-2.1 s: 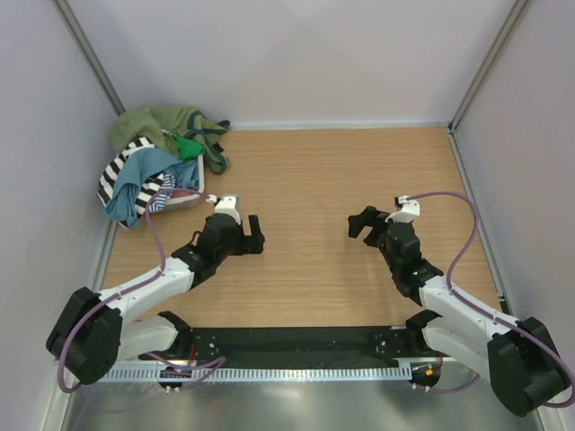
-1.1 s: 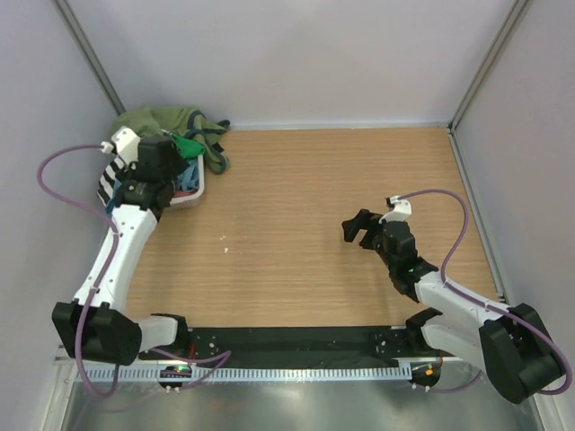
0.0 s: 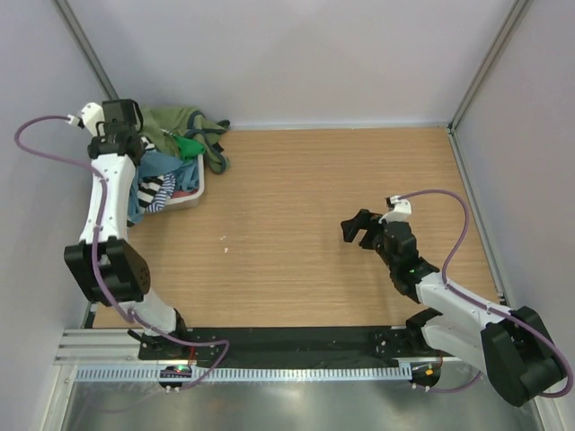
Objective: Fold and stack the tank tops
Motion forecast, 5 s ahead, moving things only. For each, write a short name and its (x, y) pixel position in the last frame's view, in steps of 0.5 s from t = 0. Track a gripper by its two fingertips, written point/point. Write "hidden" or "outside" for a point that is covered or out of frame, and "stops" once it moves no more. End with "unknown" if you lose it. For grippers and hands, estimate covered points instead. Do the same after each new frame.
blue tank top: (148, 177) (177, 155) (248, 176) (277, 196) (283, 203) (283, 203) (283, 203) (283, 203) (285, 204) (301, 217) (306, 219)
robot's left gripper: (131, 155)/(131, 155) (146, 81)/(146, 81) (228, 88)/(228, 88) (233, 174)/(261, 157) (239, 228)/(266, 216) (251, 225)/(278, 219) (246, 216)/(274, 215) (240, 215)/(269, 213) (239, 214)/(268, 212) (257, 218)/(284, 219) (291, 225)/(309, 228)
robot's right gripper: (342, 223)/(367, 226) (342, 223)/(367, 226) (344, 220)/(368, 224) (343, 224)/(366, 227) (341, 228)/(359, 230) (338, 228)/(354, 229) (337, 228)/(351, 230) (311, 235)/(324, 234) (306, 232)/(306, 232) (339, 223)/(339, 223) (350, 224)/(350, 224)

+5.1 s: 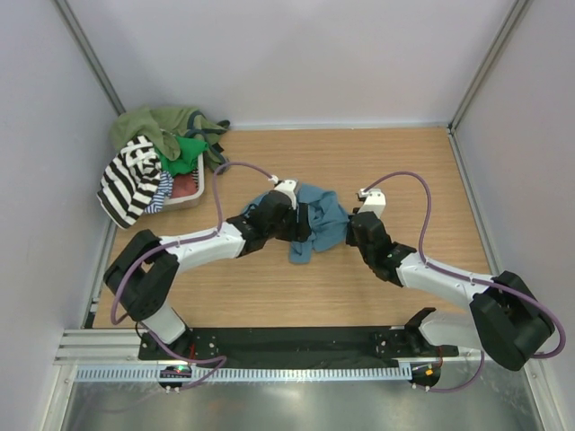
blue tank top: (306, 219) (308, 219) (309, 224) (310, 232) (303, 231) (291, 229) (275, 244) (286, 267) (289, 261) stops
robot's left gripper: (292, 227)/(310, 230) (304, 226)/(313, 227) (248, 215)/(249, 215) (217, 229)/(217, 228) (203, 224)/(203, 223) (169, 202)/(169, 201) (155, 214)/(156, 214) (197, 213)/(206, 206) (200, 218)/(222, 201) (218, 235)/(237, 223) (229, 237)/(246, 228)
robot's right gripper: (351, 224)/(351, 224) (352, 224)/(352, 224) (369, 222)/(369, 222) (376, 222)/(376, 222) (350, 224)/(350, 224) (357, 193)/(357, 193) (354, 222)/(354, 222) (333, 212)/(345, 215) (345, 229)/(356, 232) (346, 244)/(355, 246) (346, 247)/(348, 247)

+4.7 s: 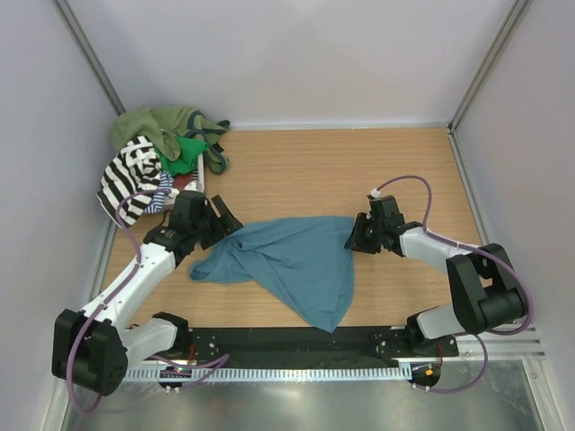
blue tank top: (289, 261) (289, 261) (289, 261) (289, 261) (289, 261) (289, 262) (288, 263) (288, 262) (288, 257) (284, 241) (287, 207)
robot's left gripper: (223, 236)/(241, 225) (232, 239)/(248, 231) (237, 242)/(249, 237) (242, 245)/(249, 243) (245, 248)/(250, 246) (244, 230)/(244, 230) (243, 233)/(243, 233) (243, 233)/(243, 233) (242, 234)/(242, 234) (234, 194)/(234, 194) (209, 178)/(210, 178)
robot's right gripper: (346, 246)/(352, 248) (346, 248)/(348, 248) (347, 244)/(347, 244) (347, 242)/(347, 242) (346, 241)/(346, 241) (345, 239)/(349, 240) (341, 242)/(348, 243) (341, 247)/(346, 248) (340, 242)/(340, 242) (352, 194)/(352, 194) (382, 177)/(382, 177)

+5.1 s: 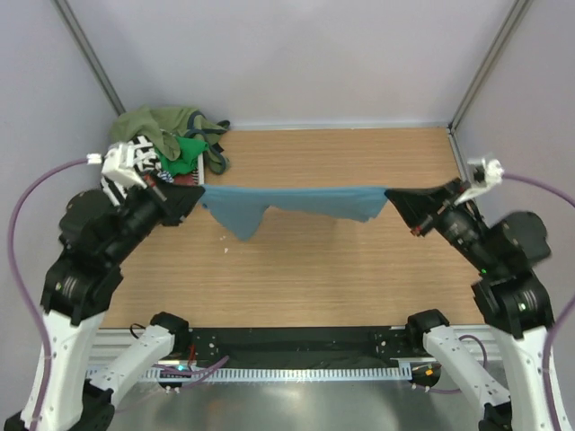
blue tank top: (287, 204) (286, 254) (289, 176) (287, 240) (299, 261) (304, 241) (307, 227) (307, 222) stops
robot's left gripper: (203, 185)/(203, 185) (206, 183)/(207, 183) (221, 138)/(221, 138) (181, 183)/(181, 183) (249, 177)/(249, 177) (269, 189)/(269, 189) (248, 172)/(271, 160) (230, 221)/(254, 212) (219, 245)/(241, 237) (208, 248)/(227, 238) (214, 251)/(227, 244)
robot's right gripper: (388, 187)/(388, 187) (395, 190)/(395, 190) (388, 148)/(388, 148) (410, 191)/(410, 191) (368, 183)/(368, 183) (359, 185)/(359, 185) (364, 166)/(382, 174) (374, 226)/(389, 234) (380, 255)/(391, 263) (374, 262)/(383, 267) (379, 265)/(379, 265)

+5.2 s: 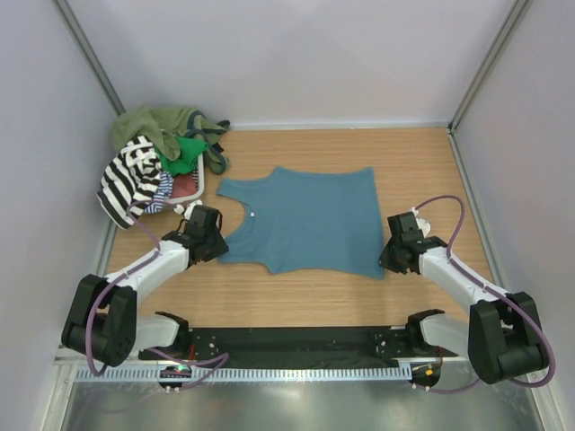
robot's left gripper: (218, 251)/(224, 248) (207, 253)/(222, 244) (219, 246)/(235, 237) (239, 263)/(253, 258) (250, 275)/(263, 271) (255, 276)/(268, 273) (266, 271)/(276, 269) (270, 271)/(271, 271) (268, 265)/(268, 265) (263, 245)/(263, 245) (269, 227)/(269, 227)
robot's right gripper: (383, 264)/(383, 264) (385, 258)/(393, 263) (379, 259)/(387, 264) (376, 274)/(386, 279) (376, 273)/(381, 276) (374, 268)/(374, 268) (373, 268)/(373, 268) (380, 274)/(381, 274) (381, 266)/(381, 266) (378, 241)/(378, 241) (379, 223)/(379, 223)

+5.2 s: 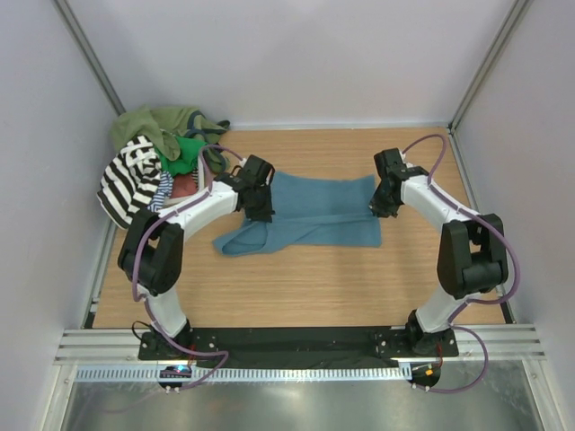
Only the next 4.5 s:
robot's left gripper: (270, 220)/(271, 220) (270, 213)/(270, 213) (259, 207)/(277, 204) (245, 221)/(257, 219) (230, 235)/(246, 234) (230, 238)/(246, 239) (253, 238)/(264, 240) (258, 239)/(267, 240) (256, 239)/(265, 241) (259, 242)/(259, 242)
robot's right gripper: (377, 215)/(378, 215) (375, 209)/(376, 210) (372, 198)/(384, 205) (365, 210)/(372, 214) (358, 217)/(366, 221) (354, 217)/(362, 221) (354, 217)/(362, 221) (355, 218)/(363, 221) (356, 219)/(364, 223) (364, 229)/(371, 232)

